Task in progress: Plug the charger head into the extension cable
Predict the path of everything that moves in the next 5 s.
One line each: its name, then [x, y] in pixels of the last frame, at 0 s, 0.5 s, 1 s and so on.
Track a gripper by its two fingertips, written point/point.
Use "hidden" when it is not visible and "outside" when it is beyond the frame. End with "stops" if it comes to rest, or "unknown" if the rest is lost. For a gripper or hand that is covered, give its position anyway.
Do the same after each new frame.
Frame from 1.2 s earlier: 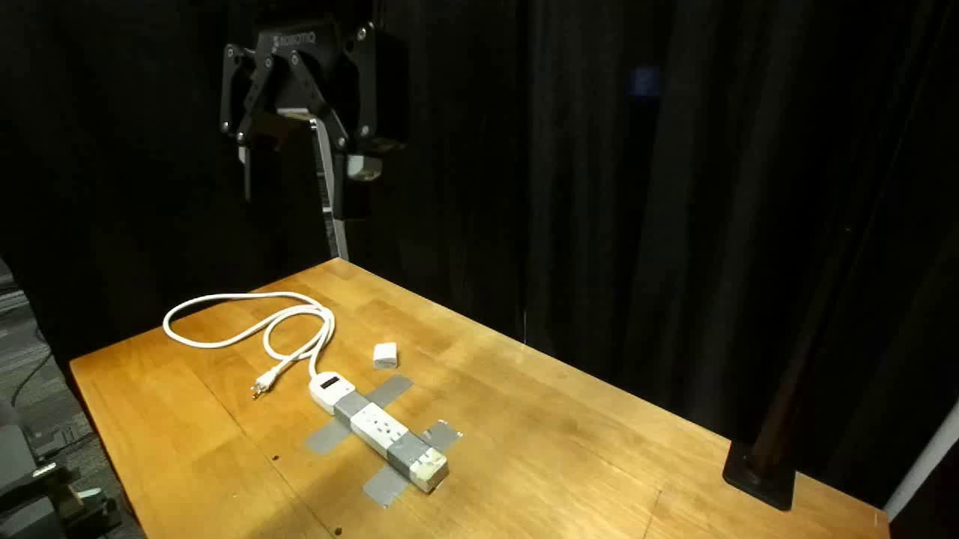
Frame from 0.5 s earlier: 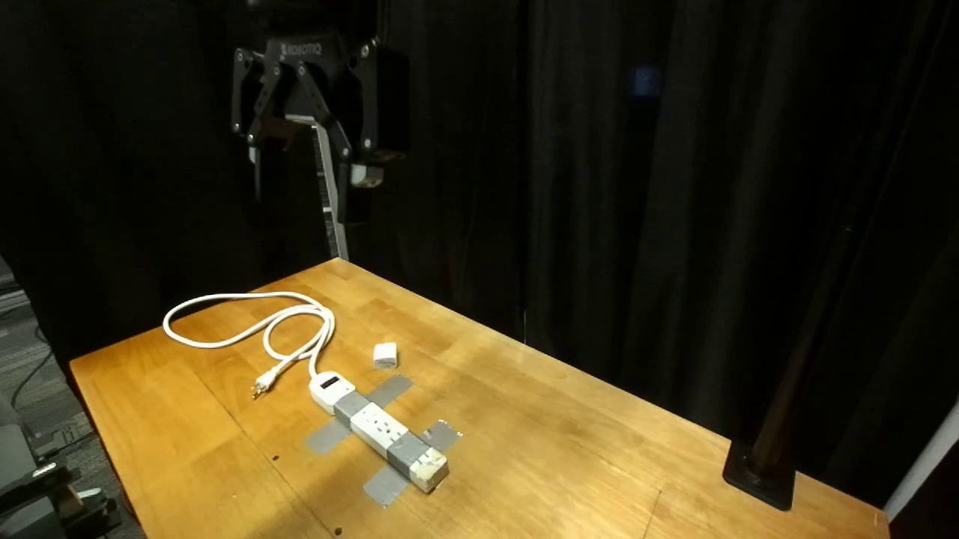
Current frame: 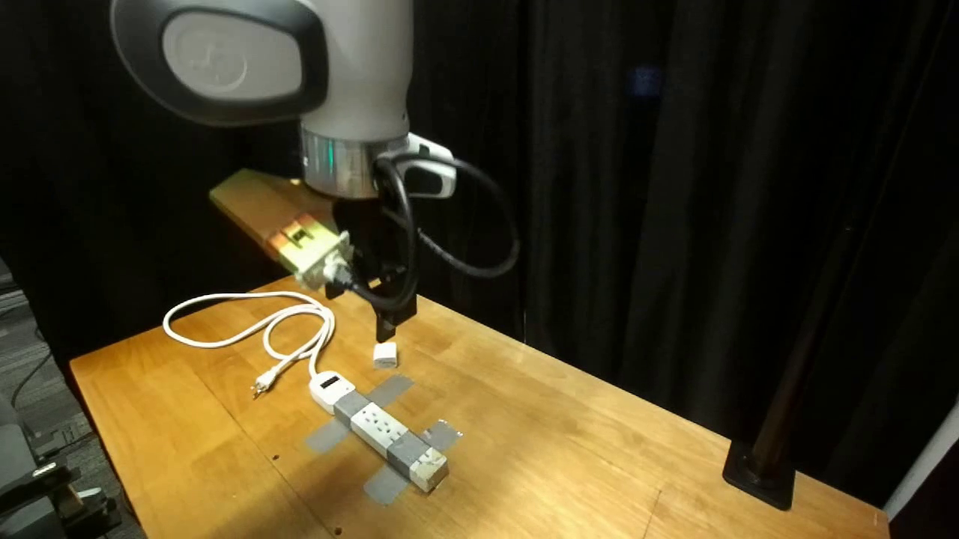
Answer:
white charger head: [385, 355] [385, 355] [385, 355] [385, 355] [385, 355] [385, 355] [385, 355] [385, 355] hidden [390, 362] [393, 375]
gripper: [384, 342]/[337, 303] [384, 377]/[336, 347] [389, 375]/[340, 345] [369, 370]/[317, 356] [361, 362]/[308, 362] [382, 348]/[333, 349] [393, 337]/[346, 339] [401, 353]/[354, 357] [404, 361]/[372, 364] [404, 368]/[380, 370] [415, 379]/[387, 383]

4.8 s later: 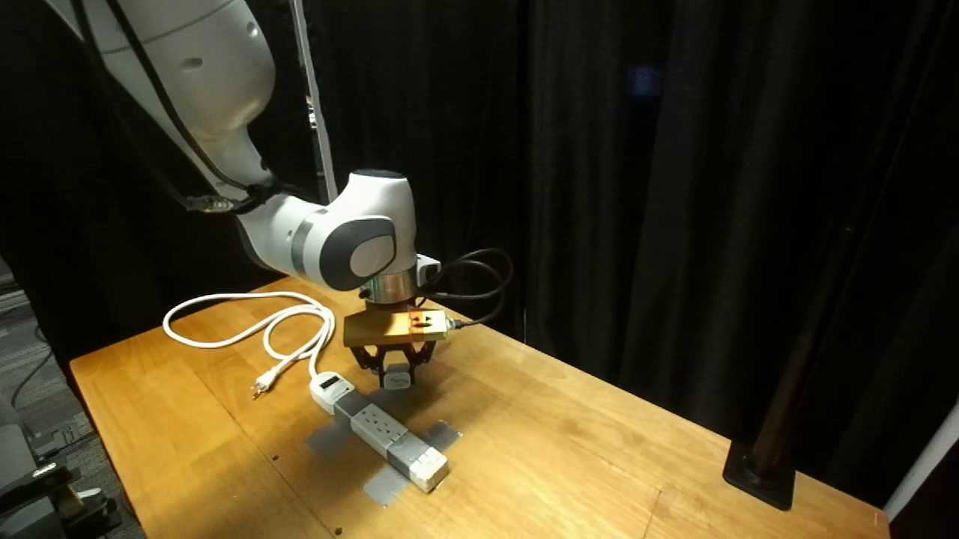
white charger head: [396, 374] [389, 377] [384, 394] [380, 412] stops
gripper: [411, 383]/[385, 385] [406, 381]/[376, 389] [403, 393]/[374, 408] [397, 412]/[370, 430] [400, 415]/[375, 434] [399, 412]/[375, 433] [397, 410]/[374, 431] [396, 411]/[373, 432] [394, 411]/[371, 431] [368, 404]/[314, 435] [358, 355]/[296, 373]

